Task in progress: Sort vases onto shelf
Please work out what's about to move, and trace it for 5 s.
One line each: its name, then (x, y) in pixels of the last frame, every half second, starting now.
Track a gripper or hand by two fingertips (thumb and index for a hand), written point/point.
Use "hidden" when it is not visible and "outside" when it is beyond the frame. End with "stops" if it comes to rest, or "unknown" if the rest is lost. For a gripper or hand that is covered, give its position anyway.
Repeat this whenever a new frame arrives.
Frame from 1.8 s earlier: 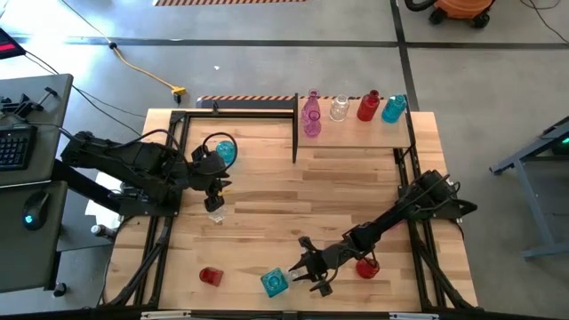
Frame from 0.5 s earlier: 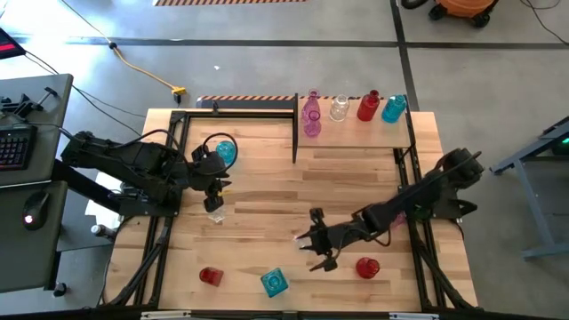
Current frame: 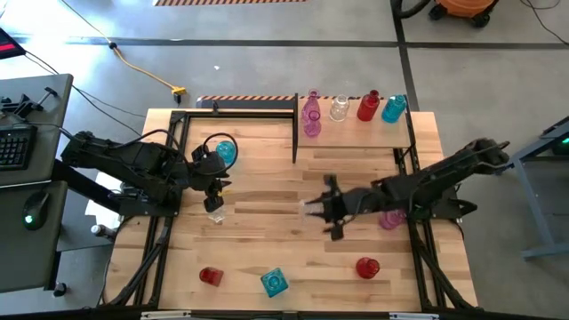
clear glass vase: (311, 209) (324, 164) (336, 133) (342, 133) (349, 135) (345, 131) (341, 129) (338, 127) stops
robot's right gripper: (306, 212)/(305, 206) (321, 163)/(322, 158) (333, 130)/(336, 126) (338, 129)/(340, 125) (351, 132)/(353, 128) (342, 125)/(344, 122) (335, 123)/(338, 120) stops

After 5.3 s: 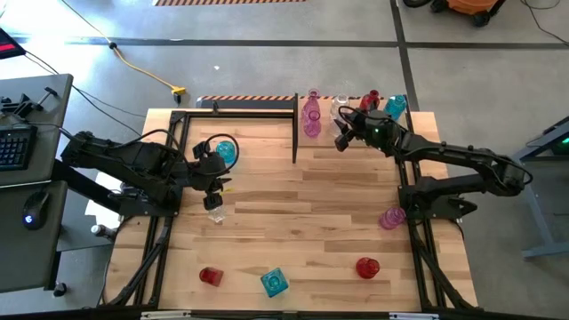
robot's right gripper: (334, 120)/(339, 115) (334, 121)/(340, 115) (336, 121)/(342, 115) (336, 116)/(343, 110) (339, 124)/(345, 118) (338, 136)/(343, 132) (337, 136)/(342, 131) (336, 135)/(342, 131) (342, 142)/(347, 137) (346, 172)/(351, 166) (354, 202)/(358, 197)

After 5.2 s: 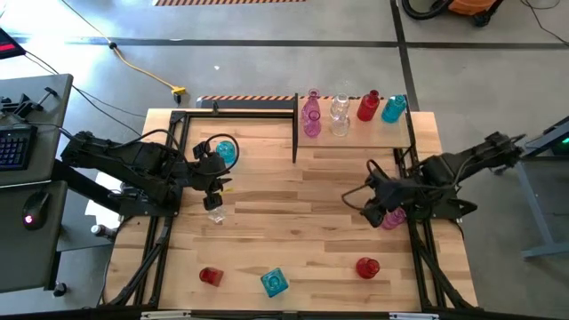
round red glass vase: (367, 268) (367, 268) (367, 268) (367, 268) (367, 268) (367, 268) (367, 267) (366, 266) (368, 262) (371, 254) (369, 254)
robot's right gripper: (361, 213)/(365, 207) (368, 239)/(373, 233) (373, 255)/(379, 249) (374, 263)/(380, 258) (373, 266)/(380, 260) (373, 265)/(379, 260) (375, 264)/(375, 264) (374, 263)/(374, 263) (375, 263)/(375, 263) (376, 254)/(376, 254) (371, 254)/(371, 254)

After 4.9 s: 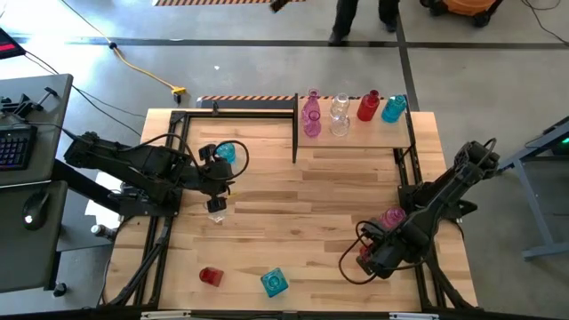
round red glass vase: (370, 254) (368, 253) (368, 252) (368, 252) (368, 251) (369, 251) (369, 251) (370, 246) (371, 234) (366, 214) (364, 184)
orange vacuum cleaner: (465, 0) (465, 0) (465, 0) (464, 0) (457, 4) (442, 11) (427, 18) (413, 24) (401, 28) stops
hand on the left: outside outside outside (334, 89)/(333, 94) (321, 93)/(320, 99) (300, 93)/(299, 99) (279, 93)/(279, 99) (268, 92)/(269, 98) (274, 89)/(275, 95) (288, 89)/(289, 94) (303, 92)/(301, 98)
hand on the right: outside outside outside outside (327, 41)/(331, 46) outside outside outside (297, 24)/(300, 29) (297, 23)/(300, 28) outside
robot's right gripper: (373, 253)/(373, 253) (371, 254)/(371, 254) (374, 250)/(374, 250) (374, 248)/(376, 246) (373, 245)/(377, 242) (373, 245)/(378, 242) (376, 247)/(379, 245) (379, 245)/(379, 245) (375, 237)/(375, 237) (372, 213)/(372, 213) (372, 182)/(372, 182)

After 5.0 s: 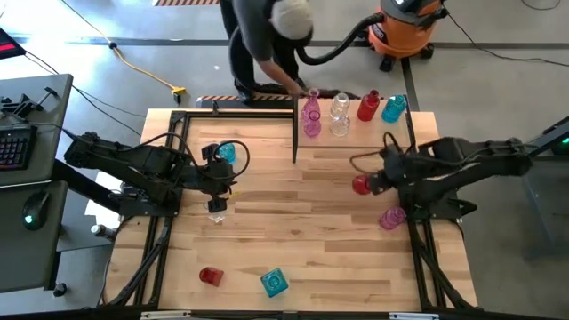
round red glass vase: (364, 184) (365, 152) (369, 133) (370, 128) (368, 126) stops
hand on the left: (303, 92)/(301, 98) (195, 71)/(194, 80) (228, 98)/(227, 103) (195, 82)/(193, 88) (188, 78)/(186, 84) (179, 48)/(176, 54) (190, 70)/(186, 78) (212, 84)/(210, 92) (190, 47)/(188, 54) (195, 28)/(190, 34) outside
hand on the right: outside outside (255, 35)/(259, 40) (256, 36)/(260, 41) (257, 36)/(260, 42) (245, 37)/(250, 42) (245, 39)/(251, 45) (256, 38)/(260, 44) (255, 41)/(260, 48) (249, 45)/(254, 52) (263, 35)/(268, 42)
robot's right gripper: (372, 182)/(372, 182) (373, 152)/(373, 152) (376, 131)/(376, 131) (375, 127)/(375, 127) (373, 124)/(373, 124) stops

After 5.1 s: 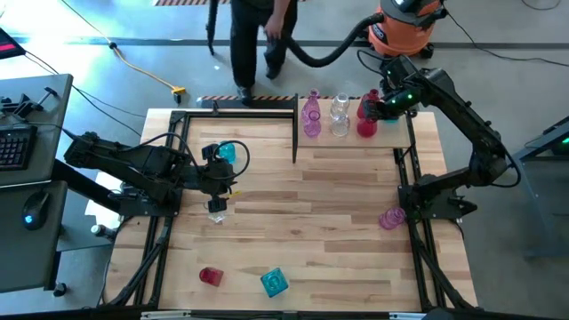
orange vacuum cleaner: (405, 26) (405, 26) (400, 27) (363, 26) (326, 26) (289, 24) (257, 17) (252, 16) stops
robot's right gripper: (372, 119)/(375, 119) (372, 116)/(375, 116) (372, 114)/(374, 114) (374, 116)/(377, 116) (374, 114)/(376, 114) (375, 112)/(378, 112) (373, 117)/(376, 117) (355, 146)/(357, 145) (332, 172)/(333, 169) (304, 206)/(305, 203) (289, 240)/(290, 237)

